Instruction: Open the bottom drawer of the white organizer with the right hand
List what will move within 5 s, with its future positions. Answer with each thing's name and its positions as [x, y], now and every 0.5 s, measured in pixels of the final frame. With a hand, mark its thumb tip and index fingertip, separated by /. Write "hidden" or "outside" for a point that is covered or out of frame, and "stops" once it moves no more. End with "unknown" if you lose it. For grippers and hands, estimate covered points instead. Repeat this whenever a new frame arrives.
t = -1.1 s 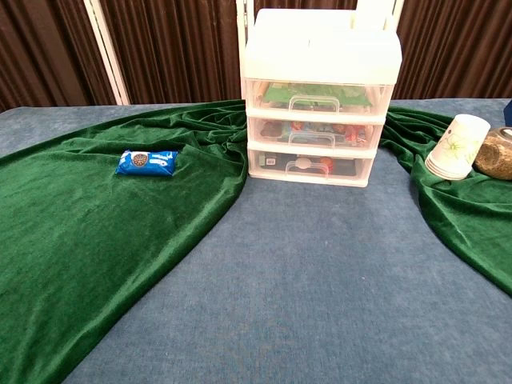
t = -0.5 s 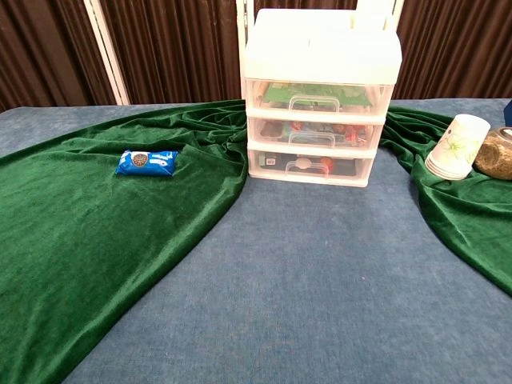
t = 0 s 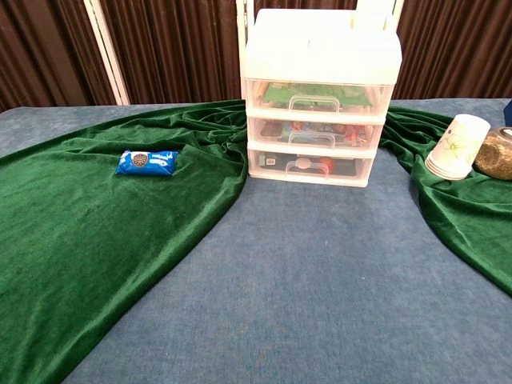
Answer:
black and white robot hand: outside outside [372, 192]/[351, 164] [297, 190]/[289, 174] [286, 188]/[281, 177] [282, 182]/[286, 173] [289, 170]/[292, 166] [293, 177]/[296, 171] [295, 173]/[293, 169] [293, 172]/[286, 168] [294, 180]/[284, 175]

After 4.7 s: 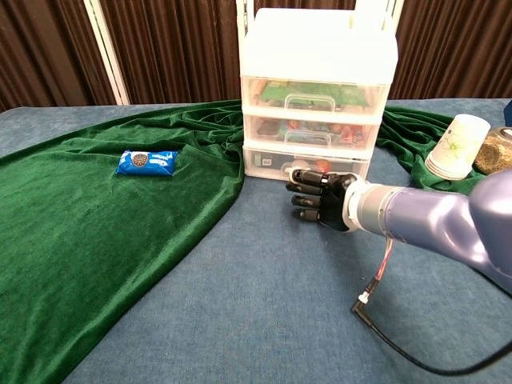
clear plastic drawer with markers: [306, 156] [305, 162] [305, 163] [305, 163] [305, 163] [305, 163] [305, 163] [304, 167] [304, 177] [304, 190] [304, 193]
black and white robot hand: [291, 173]/[284, 169] [295, 184]/[285, 178] [296, 191]/[295, 181] [308, 181]/[304, 156] [327, 185]/[315, 154] [341, 184]/[327, 154] [347, 187]/[332, 159] [346, 191]/[331, 171] [346, 196]/[331, 185] [354, 210]/[338, 201] [363, 207]/[349, 168]

